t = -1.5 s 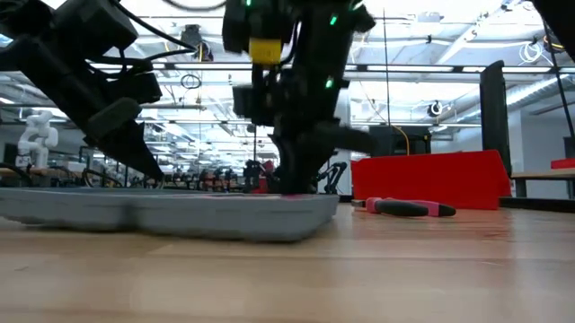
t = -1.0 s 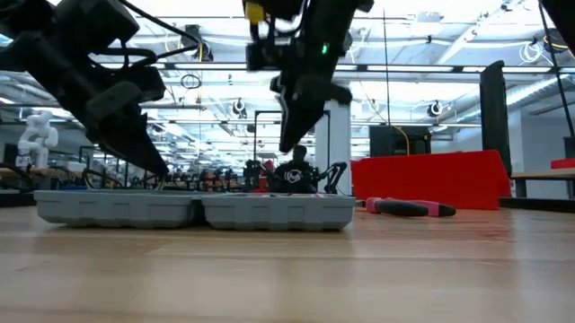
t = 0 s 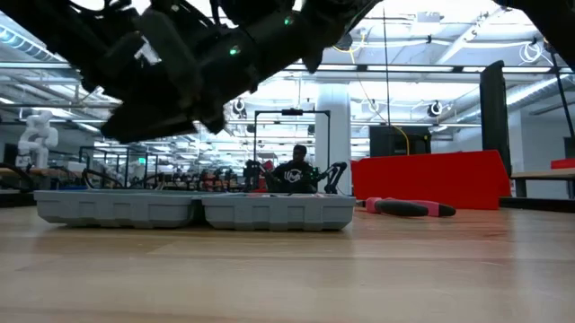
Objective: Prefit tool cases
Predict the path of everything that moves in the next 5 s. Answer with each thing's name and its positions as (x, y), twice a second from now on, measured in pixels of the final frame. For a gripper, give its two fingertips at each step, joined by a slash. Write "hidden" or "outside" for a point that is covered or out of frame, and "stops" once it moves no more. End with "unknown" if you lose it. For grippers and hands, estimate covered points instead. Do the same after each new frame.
black tape roll: hidden hidden hidden hidden hidden hidden (93, 161) (115, 170) (154, 186) hidden hidden
robot's left gripper: (161, 106)/(164, 105) (160, 99)/(163, 97) (160, 99)/(163, 97) (157, 107)/(159, 106) (157, 107)/(160, 106) (158, 105)/(161, 104) (158, 106)/(161, 105) (157, 107)/(160, 105) (155, 101)/(157, 99) (149, 102)/(151, 100) (150, 100)/(152, 98)
robot's right gripper: (101, 126)/(115, 133) (94, 188)/(110, 192) (113, 202)/(114, 203) (103, 163)/(103, 163) (113, 178)/(123, 181) (106, 201)/(120, 203) (104, 164)/(104, 164) (140, 164)/(140, 164) (206, 155)/(206, 155) (176, 161)/(176, 161) (167, 188)/(173, 187)

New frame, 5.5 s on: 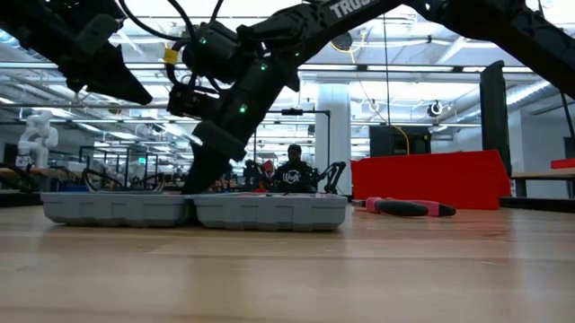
black tape roll: hidden hidden hidden hidden hidden (187, 188) (192, 167) (244, 183) hidden hidden hidden
robot's left gripper: (149, 100)/(152, 98) (149, 101)/(152, 99) (149, 101)/(152, 99) (149, 101)/(152, 99) (149, 101)/(152, 99) (149, 101)/(152, 99) (150, 101)/(152, 99) (149, 101)/(152, 99) (151, 100)/(153, 98) (162, 89)/(164, 87) (167, 132)/(169, 132)
robot's right gripper: (184, 200)/(186, 197) (188, 205)/(188, 205) (184, 166)/(184, 166) (186, 184)/(188, 181) (183, 200)/(184, 197) (184, 207)/(185, 207) (192, 168)/(192, 168) (225, 181)/(230, 182) (283, 179)/(283, 185) (333, 121)/(327, 126) (360, 120)/(364, 125)

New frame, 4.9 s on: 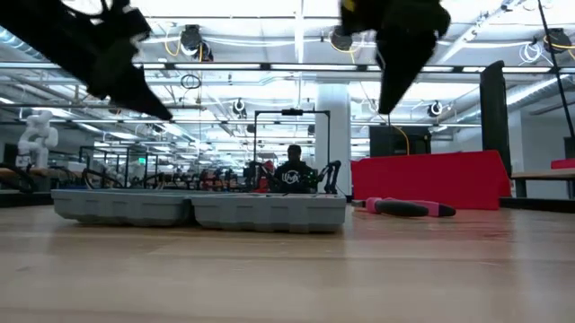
gray plastic tool case: (199, 210) (203, 210) (208, 211) (219, 211) (257, 211) (296, 211) (306, 214) (311, 217) (302, 218) (268, 219) (273, 217)
robot's left gripper: (169, 119)/(171, 118) (139, 167)/(141, 170) (122, 210)/(123, 213) (135, 209)/(136, 207) (123, 201)/(123, 196) (147, 181)/(147, 175) (157, 173)/(156, 168) (164, 171)/(164, 167) (167, 171)/(167, 167) (170, 170)/(170, 166) (171, 170)/(172, 167)
robot's right gripper: (382, 116)/(382, 117) (328, 117)/(332, 127) (331, 122)/(335, 131) (344, 134)/(347, 142) (405, 164)/(405, 171) (378, 148)/(374, 160) (383, 162)/(375, 175) (386, 185)/(381, 184) (418, 210)/(408, 211) (376, 210)/(376, 210) (369, 177)/(367, 180)

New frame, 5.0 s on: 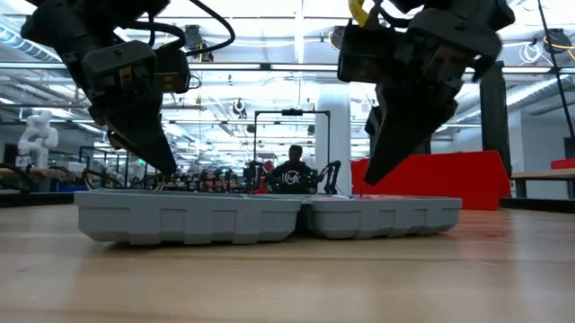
robot's left gripper: (171, 170)/(172, 167) (172, 170)/(172, 166) (173, 170)/(174, 167) (174, 170)/(175, 167) (175, 169)/(175, 166) (172, 168)/(173, 165) (169, 191)/(170, 190) (166, 219)/(166, 219) stops
robot's right gripper: (369, 177)/(367, 180) (355, 196)/(353, 200) (335, 155)/(335, 155) (369, 151)/(369, 151) (346, 162)/(347, 159) (363, 159)/(362, 160) (337, 171)/(340, 174) (338, 228)/(346, 226) (327, 204)/(327, 204) (333, 202)/(340, 201) (336, 240)/(348, 237)

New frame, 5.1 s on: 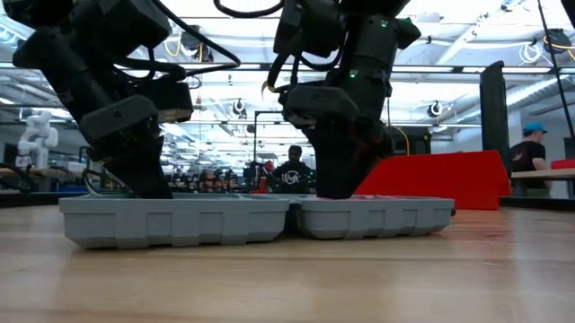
gray plastic tool case: (261, 219) (263, 219) (266, 219) (275, 218) (302, 217) (291, 217) (289, 216) (283, 215) (279, 215) (276, 214) (271, 214)
pink bit holder: hidden hidden hidden hidden hidden hidden hidden (332, 194) hidden hidden (314, 194)
robot's left gripper: (167, 217)/(168, 217) (169, 216)/(170, 216) (170, 216)/(171, 216) (170, 216)/(171, 216) (169, 217)/(169, 216) (165, 219)/(165, 219) (166, 218)/(166, 218) (166, 230)/(166, 230) (161, 233)/(161, 233) stops
robot's right gripper: (339, 246)/(350, 244) (338, 242)/(350, 240) (329, 210)/(329, 210) (339, 218)/(345, 216) (353, 196)/(359, 190) (328, 179)/(334, 175) (334, 210)/(338, 203) (344, 194)/(344, 194) (340, 182)/(340, 182) (331, 201)/(331, 201) (320, 171)/(320, 171)

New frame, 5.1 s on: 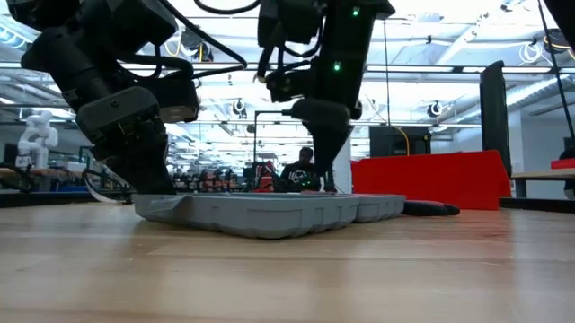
gray plastic tool case: (270, 214) (270, 214) (271, 214) (260, 216) (231, 222) (202, 227) (186, 230) (190, 230) (190, 231) (180, 231) (181, 224)
pink bit holder: (314, 194) (314, 194) (318, 191) (323, 187) hidden hidden hidden hidden hidden hidden (375, 213)
robot's left gripper: (160, 234)/(160, 234) (160, 234)/(160, 234) (160, 234)/(160, 234) (158, 235)/(158, 235) (100, 249)/(100, 249) (22, 223)/(22, 222) (69, 218)/(69, 218) (72, 214)/(72, 213) (74, 207)/(74, 207) (81, 205)/(81, 205) (76, 207)/(76, 207)
robot's right gripper: (319, 175)/(319, 174) (315, 188)/(320, 185) (315, 212)/(318, 207) (343, 164)/(344, 163) (384, 149)/(389, 144) (368, 141)/(367, 143) (325, 156)/(326, 164) (345, 187)/(351, 198) (355, 269)/(359, 264) (336, 247)/(336, 236) (332, 197)/(336, 187)

